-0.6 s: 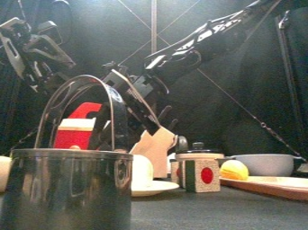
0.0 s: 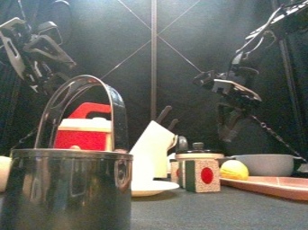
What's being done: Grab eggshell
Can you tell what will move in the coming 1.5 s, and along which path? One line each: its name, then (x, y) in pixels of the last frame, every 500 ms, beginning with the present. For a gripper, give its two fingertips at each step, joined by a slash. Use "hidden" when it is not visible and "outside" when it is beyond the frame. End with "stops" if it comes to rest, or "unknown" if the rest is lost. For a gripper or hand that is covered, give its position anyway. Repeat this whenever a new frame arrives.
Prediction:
right gripper: (221, 140)/(229, 141) (247, 155)/(260, 155) (241, 168)/(257, 170) (240, 170)/(255, 172)

